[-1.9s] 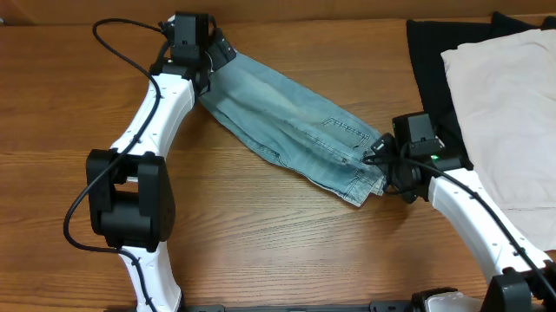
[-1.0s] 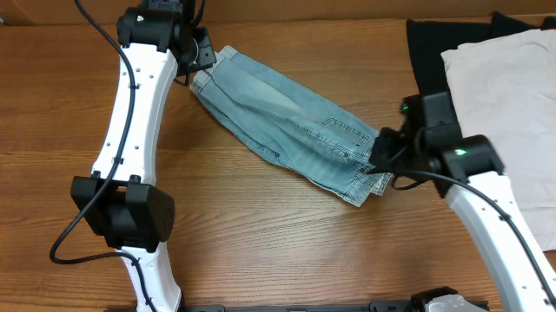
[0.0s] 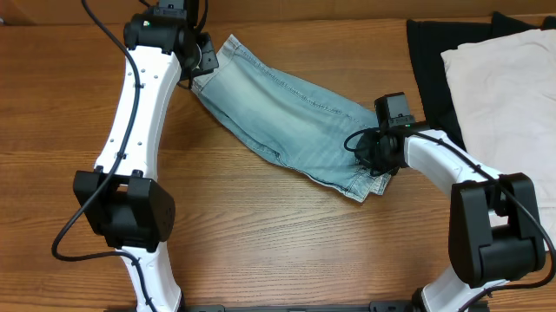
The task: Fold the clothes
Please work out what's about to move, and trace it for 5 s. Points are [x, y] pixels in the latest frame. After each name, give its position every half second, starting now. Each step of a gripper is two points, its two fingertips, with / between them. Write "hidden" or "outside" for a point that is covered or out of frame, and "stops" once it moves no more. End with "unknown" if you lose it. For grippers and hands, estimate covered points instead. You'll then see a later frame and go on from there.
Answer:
light blue denim shorts: [292, 124] [295, 126] [295, 131] [291, 144] [286, 151] [284, 149] [284, 149] [283, 149] [275, 147] [297, 135] [319, 122]
robot's left gripper: [191, 67]/[202, 64] [198, 90]/[222, 86] [214, 96]/[217, 96] [206, 130]/[206, 130] [192, 158]/[197, 158] [190, 131]/[198, 130] [160, 60]/[201, 51] [168, 62]/[209, 52] [169, 61]/[209, 51] [171, 67]/[207, 60] [216, 85]/[217, 85]
robot's right gripper: [365, 157]/[367, 158] [351, 154]/[367, 164] [347, 155]/[366, 166] [342, 151]/[369, 165] [344, 154]/[376, 172] [379, 153]/[411, 175] [371, 169]/[401, 188] [363, 167]/[381, 181] [364, 178]/[365, 179] [402, 132]/[404, 133] [414, 113]/[415, 114]

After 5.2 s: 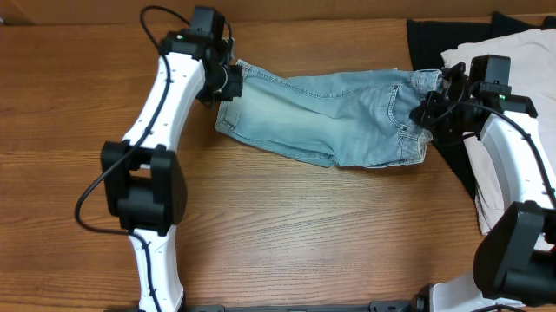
light blue denim shorts: [328, 117] [323, 115] [318, 112] [317, 112] [317, 112] [316, 113] [310, 112] [303, 110] [296, 109] [278, 113] [271, 115]
robot's left gripper: [232, 95]/[232, 95] [243, 115]/[243, 115] [239, 116]/[239, 116] [240, 116]/[240, 116] [232, 123]/[233, 123] [220, 101]/[226, 100] [248, 103]/[252, 103] [251, 120]/[251, 120] [251, 120]/[251, 120] [247, 120]/[263, 118] [187, 107]/[217, 97]
robot's right gripper: [412, 116]/[414, 116] [409, 116]/[411, 117] [382, 101]/[384, 102] [296, 90]/[298, 91] [313, 100]/[315, 101] [388, 104]/[390, 104] [401, 101]/[403, 102] [398, 101]/[399, 101] [304, 86]/[305, 86] [247, 91]/[276, 99] [249, 86]/[282, 96]

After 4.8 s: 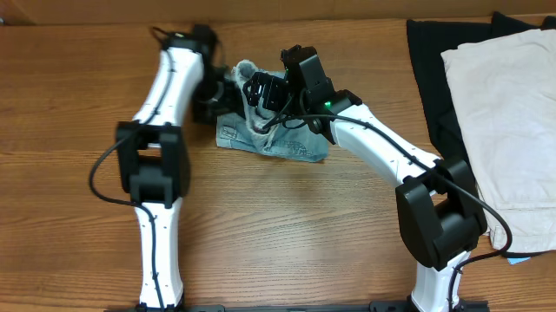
light blue denim shorts: [272, 114] [269, 116] [271, 116] [271, 116] [249, 108] [211, 95] [174, 82] [109, 65] [106, 66] stops
robot's left gripper: [217, 122]/[246, 115] [182, 98]/[211, 90] [206, 98]/[244, 95] [214, 116]/[250, 112] [217, 117]/[251, 114] [247, 112]/[253, 111] [140, 112]/[141, 107] [99, 98]/[98, 93] [98, 112]/[97, 76] [66, 99]/[80, 59] [114, 45]/[152, 27]
robot's right gripper: [247, 88]/[280, 97] [257, 93]/[278, 100] [319, 84]/[347, 106] [315, 87]/[344, 108] [316, 86]/[345, 107] [317, 86]/[346, 107] [317, 86]/[346, 107] [319, 85]/[348, 106] [319, 85]/[348, 106] [317, 86]/[348, 105] [350, 87]/[396, 86]

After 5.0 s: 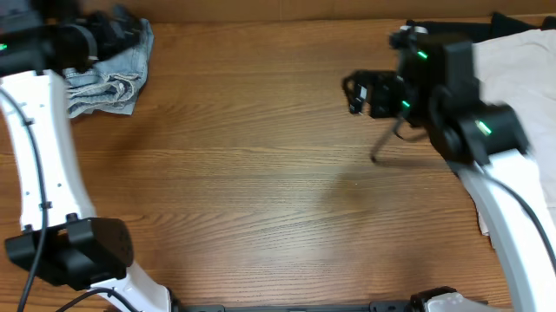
robot's left gripper: [114, 45]/[152, 27] [169, 36]/[215, 44] [165, 37]/[211, 45] [164, 37]/[211, 44] [164, 37]/[210, 45] [164, 37]/[210, 45] [164, 37]/[210, 45] [166, 45]/[213, 52] [148, 56]/[205, 70] [166, 137]/[214, 149] [157, 161]/[207, 171]
robot's right gripper: [350, 87]/[396, 86] [415, 164]/[473, 158] [416, 174]/[473, 170] [415, 134]/[469, 129] [381, 181]/[427, 168] stops

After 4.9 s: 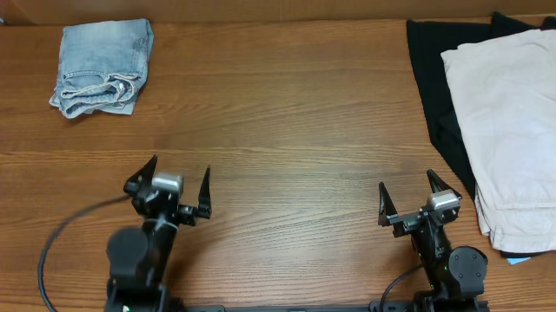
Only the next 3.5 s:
robot's left gripper: [157, 157]/[206, 167] [160, 173]/[208, 182] [156, 180]/[203, 186] stops

